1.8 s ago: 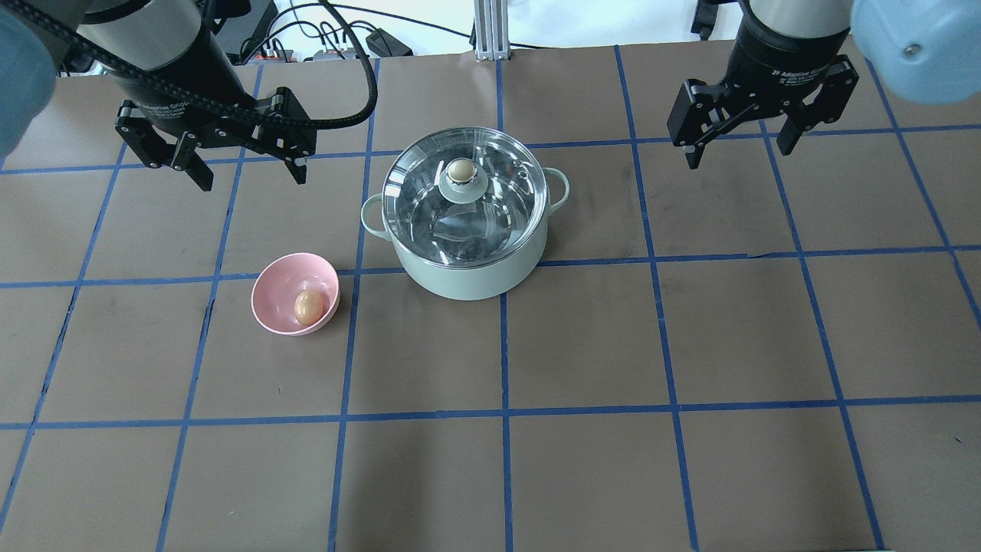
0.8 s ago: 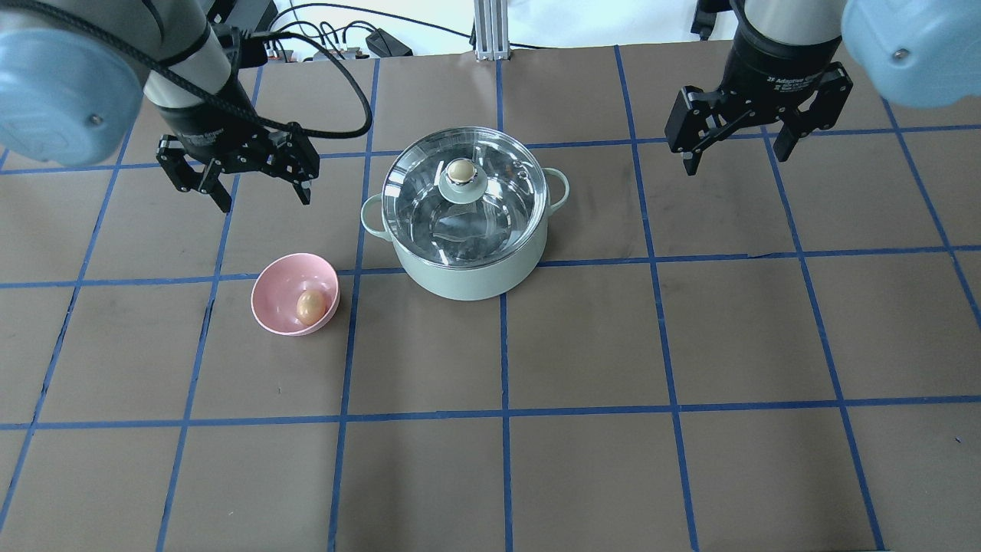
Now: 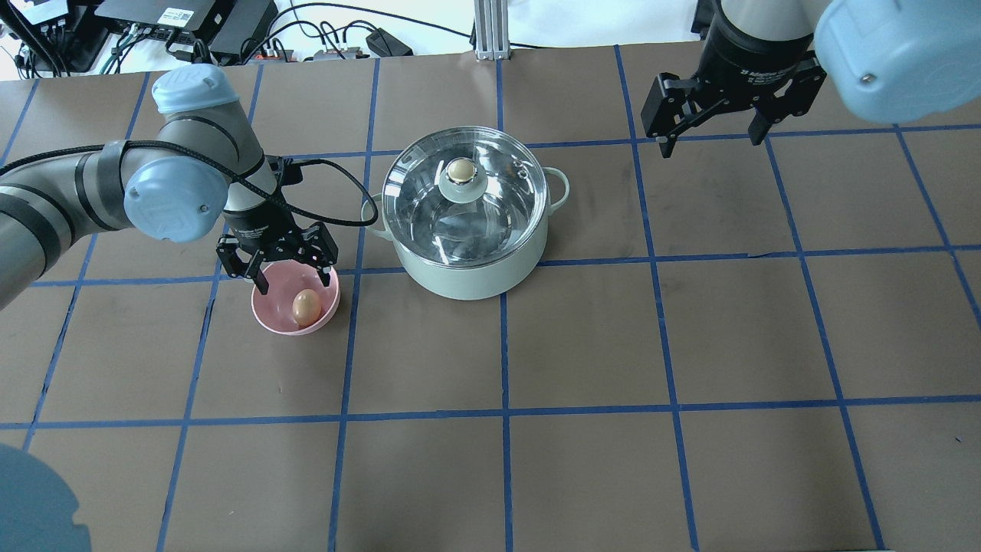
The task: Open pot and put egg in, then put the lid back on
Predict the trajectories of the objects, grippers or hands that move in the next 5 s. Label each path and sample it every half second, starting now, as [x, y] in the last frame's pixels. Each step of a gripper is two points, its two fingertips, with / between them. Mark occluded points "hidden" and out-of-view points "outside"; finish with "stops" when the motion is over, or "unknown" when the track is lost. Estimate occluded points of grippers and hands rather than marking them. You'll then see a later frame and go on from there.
brown egg: [307, 307] [309, 306] [311, 306] [312, 305] [310, 306] [307, 302] [296, 275] [287, 240] [317, 215] [395, 195] [449, 192]
glass pot lid: [464, 196] [464, 196] [464, 196] [464, 196] [464, 196] [464, 196] [463, 198] [477, 183] [565, 146] [675, 137] [718, 151]
robot's left gripper: [269, 289]/[326, 281] [279, 297]/[332, 290] [281, 302]/[333, 295] [286, 305]/[332, 299] [291, 304]/[329, 299] [298, 302]/[323, 298] [286, 278]/[312, 275] [270, 231]/[300, 227] [288, 218]/[319, 214] [389, 189]/[418, 180] [438, 190]/[464, 181]
robot's right gripper: [674, 154]/[756, 142] [558, 124]/[631, 117] [464, 129]/[529, 131] [437, 159]/[498, 161] [426, 174]/[486, 175] [432, 180]/[490, 179] [439, 182]/[485, 180] [447, 174]/[480, 172] [518, 124]/[555, 121] [660, 108]/[701, 102] [704, 126]/[745, 120]

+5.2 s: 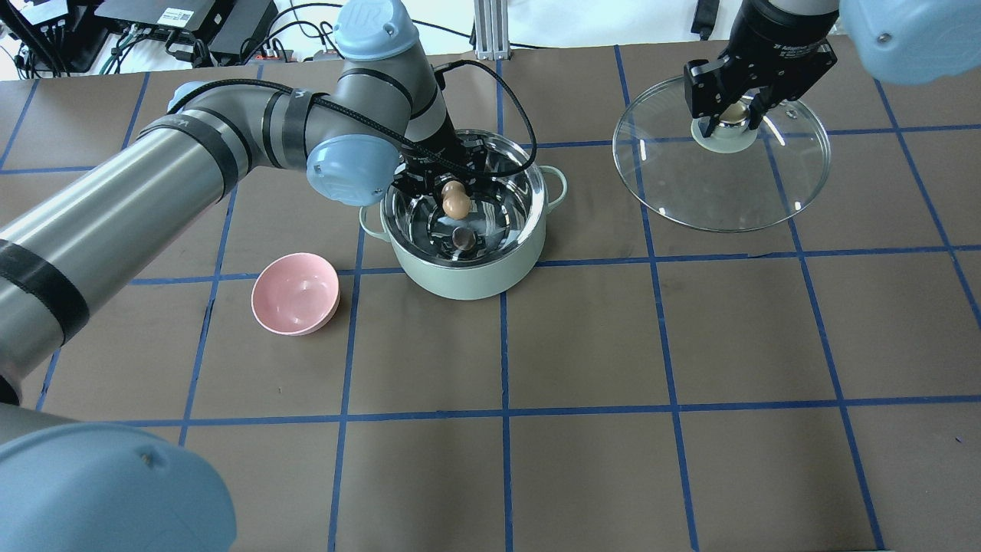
brown egg: [455, 199] [464, 218] stops
glass pot lid: [722, 153] [722, 155] [719, 158] [717, 161] [703, 158] [676, 150] [633, 149] [540, 170] [479, 192] [463, 202] [461, 204]
robot's left gripper: [443, 205]/[468, 195] [452, 219]/[476, 209] [453, 221]/[477, 212] [436, 212]/[485, 192] [409, 195]/[472, 174] [350, 199]/[425, 193] [286, 173]/[360, 169] [231, 160]/[305, 159] [216, 162]/[293, 163] stops
robot's right gripper: [707, 130]/[747, 123] [708, 132]/[749, 125] [704, 133]/[746, 128] [702, 135]/[743, 131] [701, 140]/[742, 135] [710, 136]/[752, 131] [630, 123]/[669, 119] [527, 140]/[564, 141] [468, 167]/[502, 170] [446, 182]/[480, 184] [446, 186]/[480, 188]

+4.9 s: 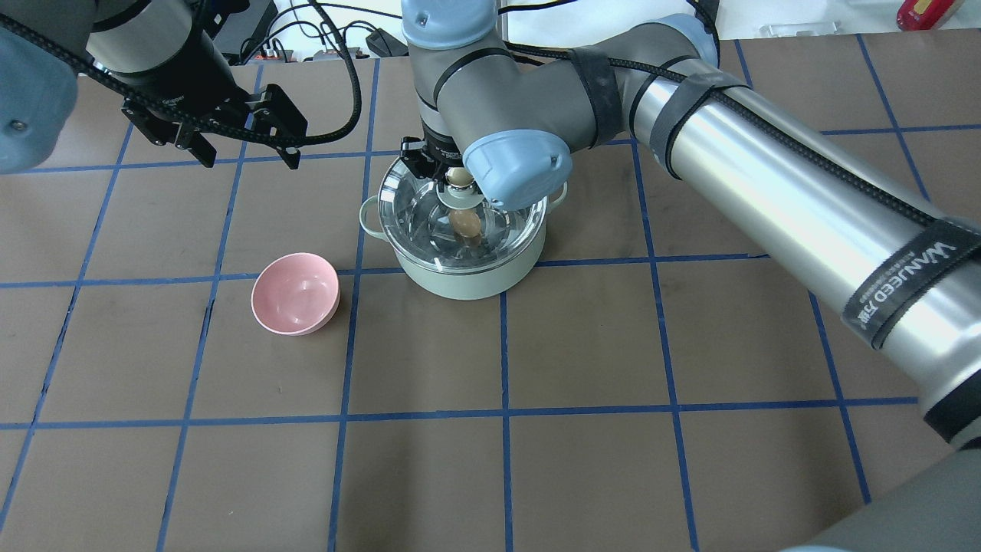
robot's right gripper: [446, 186]/[480, 187] [446, 186]/[479, 187] [445, 184]/[478, 186] [444, 184]/[477, 186] [443, 184]/[476, 185] [443, 183]/[476, 184] [444, 184]/[476, 185] [436, 180]/[482, 181] [428, 177]/[492, 181] [541, 133]/[613, 137] [672, 117]/[751, 122]

